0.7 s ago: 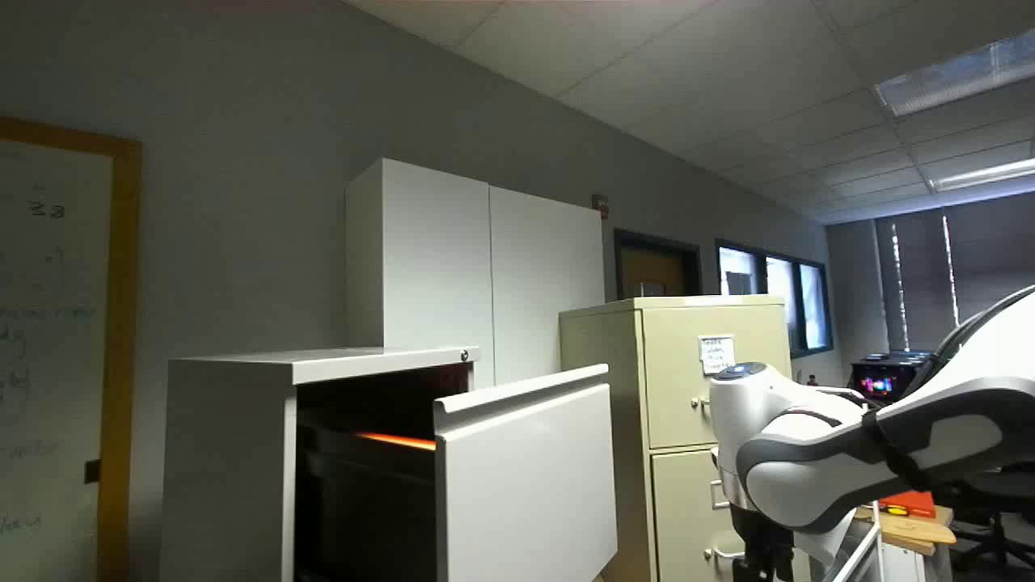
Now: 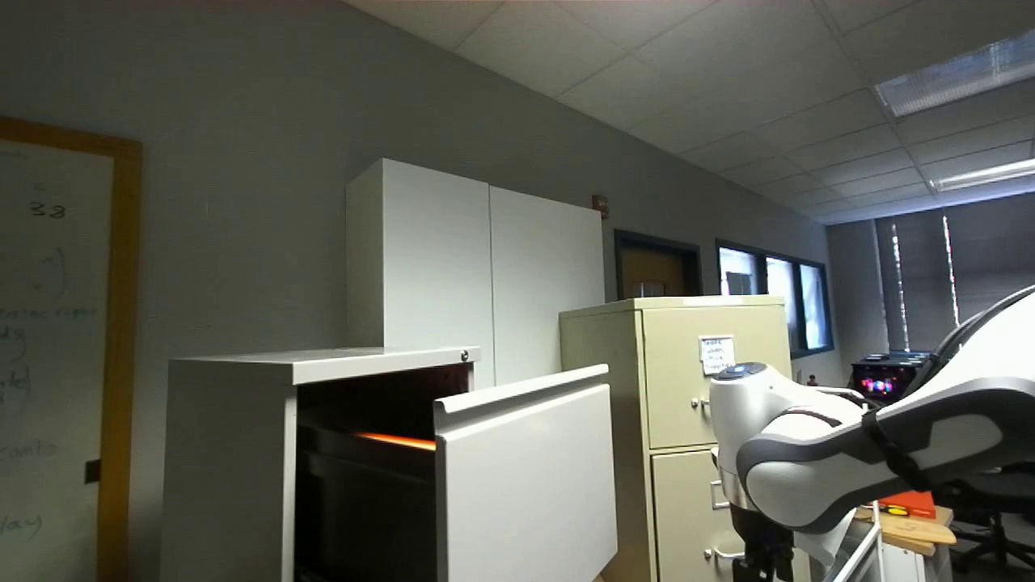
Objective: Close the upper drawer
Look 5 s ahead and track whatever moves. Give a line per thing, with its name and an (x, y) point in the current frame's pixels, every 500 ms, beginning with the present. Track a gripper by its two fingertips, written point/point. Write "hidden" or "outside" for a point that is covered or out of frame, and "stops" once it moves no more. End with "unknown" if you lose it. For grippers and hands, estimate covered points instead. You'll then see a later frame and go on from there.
light grey filing cabinet drawer: (477, 487) (477, 487) (477, 487) (477, 487) (477, 487) (477, 487) (476, 486) (469, 485) (455, 483) (436, 479) (417, 476)
gripper: (786, 580)/outside (786, 580)/outside (781, 571)/outside (761, 544)/(743, 573) (721, 515)/(717, 521) (667, 472)/(667, 473) (611, 450)/(611, 450) (564, 437)/(564, 438) (525, 435)/(525, 435) (470, 430)/(470, 430) (419, 426)/(419, 426)

